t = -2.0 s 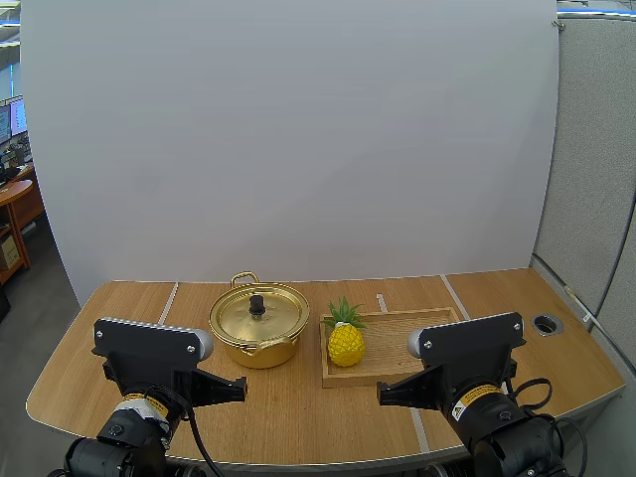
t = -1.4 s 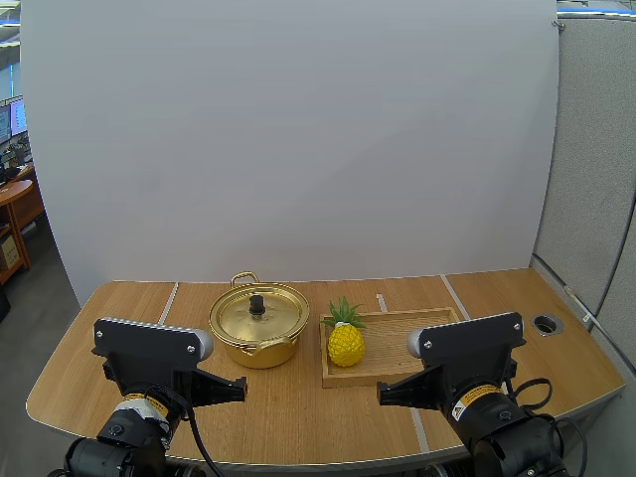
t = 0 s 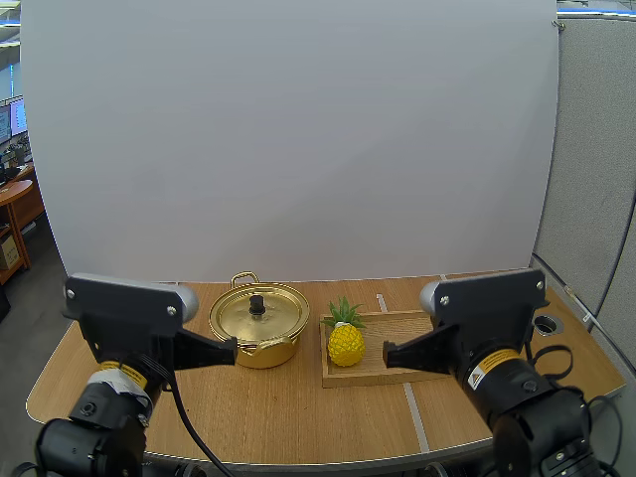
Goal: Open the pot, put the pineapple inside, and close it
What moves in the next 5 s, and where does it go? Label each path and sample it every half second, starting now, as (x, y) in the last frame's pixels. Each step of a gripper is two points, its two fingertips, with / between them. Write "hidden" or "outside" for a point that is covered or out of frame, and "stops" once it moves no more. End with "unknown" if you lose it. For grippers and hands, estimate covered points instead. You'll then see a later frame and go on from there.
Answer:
robot's left gripper: (193, 337)/(193, 337) (139, 225)/(139, 225) (126, 263)/(126, 263) (160, 258)/(160, 258) (204, 239)/(204, 239) (198, 248)/(226, 253) (187, 246)/(239, 266) (197, 235)/(247, 258) (221, 236)/(262, 257) (238, 268)/(272, 287) (246, 278)/(278, 294)
robot's right gripper: (433, 354)/(433, 354) (480, 260)/(480, 260) (492, 278)/(492, 278) (439, 284)/(439, 284) (414, 310)/(414, 310) (399, 320)/(421, 317) (380, 304)/(434, 299) (378, 278)/(431, 274) (378, 278)/(431, 274) (378, 278)/(431, 274) (377, 270)/(431, 266)

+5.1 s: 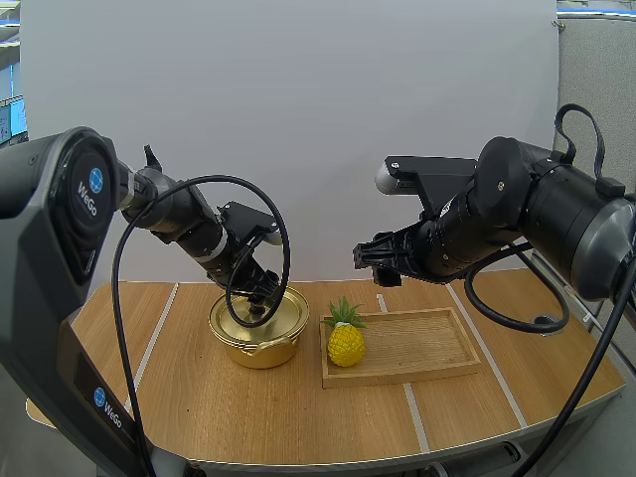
gold pot lid with black knob: (258, 313) (258, 313) (256, 301) (246, 214) (231, 47) hidden hidden hidden hidden hidden hidden
robot's left gripper: (247, 280)/(278, 296) (248, 286)/(278, 302) (259, 294)/(270, 300) (250, 201)/(263, 209) outside outside stops
robot's right gripper: (377, 269)/(430, 265) (377, 269)/(430, 265) (377, 269)/(430, 265) (377, 269)/(430, 265) (377, 269)/(430, 265) (374, 268)/(427, 266) (367, 284)/(417, 281) (351, 305)/(396, 300) (331, 315)/(375, 310) (329, 326)/(371, 322) (324, 339)/(365, 334)

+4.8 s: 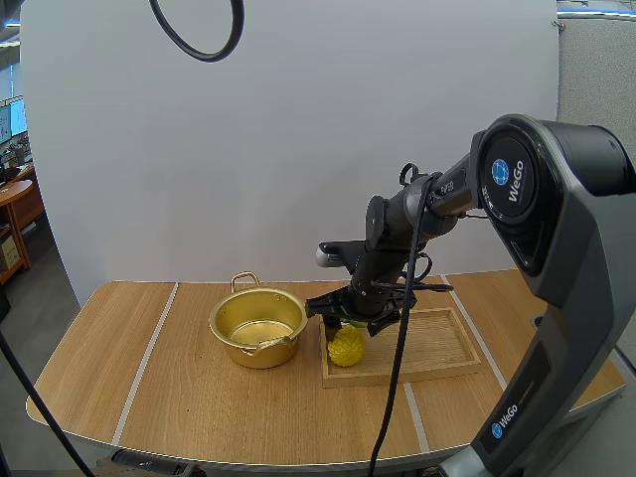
yellow toy pineapple: (345, 335) (346, 335) (348, 335) (348, 309) (335, 281) (280, 273) (256, 287) (257, 305) (258, 320) (258, 328) (258, 329)
robot's right gripper: (328, 333)/(369, 329) (326, 345)/(366, 339) (326, 348)/(366, 342) (330, 341)/(366, 335) (312, 286)/(350, 278) (253, 278)/(289, 266) (236, 309)/(269, 296) (240, 319)/(274, 305) (245, 342)/(277, 327) (246, 345)/(278, 330) (236, 302)/(274, 286)

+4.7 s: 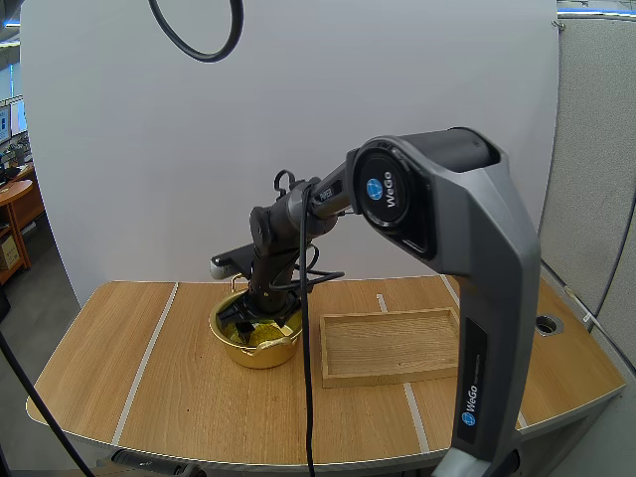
gold pot lid with black knob: hidden hidden hidden hidden hidden hidden hidden hidden (214, 86) (245, 189) (254, 248)
robot's left gripper: outside outside outside outside outside outside outside outside (215, 64)/(230, 74) (245, 147)/(259, 154) (259, 235)/(271, 239)
robot's right gripper: (242, 337)/(277, 320) (235, 270)/(276, 254) (268, 260)/(317, 241) (328, 268)/(381, 244) (355, 327)/(407, 301) (387, 326)/(389, 325) stops

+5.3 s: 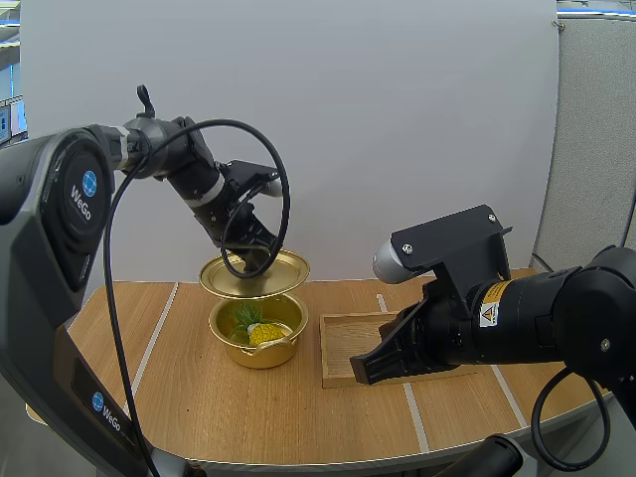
gold pot lid with black knob: (254, 273) (254, 297) (254, 305) (254, 310) stops
robot's left gripper: (257, 254)/(268, 259) (257, 276)/(268, 283) (255, 283)/(266, 291) (256, 285)/(267, 293) (260, 291)/(270, 298) (263, 294)/(273, 301) (256, 261)/(285, 280) (250, 177)/(286, 200) (242, 135)/(288, 169) (204, 158)/(264, 196) (185, 147)/(255, 190)
robot's right gripper: (390, 329)/(390, 329) (390, 329)/(390, 329) (390, 329)/(390, 329) (390, 329)/(390, 329) (390, 329)/(390, 329) (390, 329)/(390, 329) (390, 329)/(390, 329) (390, 329)/(390, 329) (391, 328)/(391, 328) (400, 324)/(400, 324) (414, 315)/(414, 315)

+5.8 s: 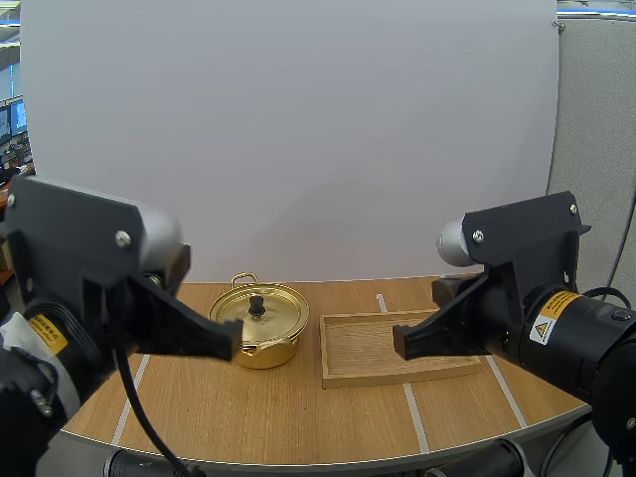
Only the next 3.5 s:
robot's left gripper: (186, 248)/(186, 248) (156, 256)/(156, 256) (182, 301)/(182, 301) (184, 336)/(184, 336) (184, 342)/(185, 342) stops
robot's right gripper: (443, 283)/(443, 283) (426, 268)/(426, 268) (416, 333)/(416, 333) (429, 353)/(429, 353) stops

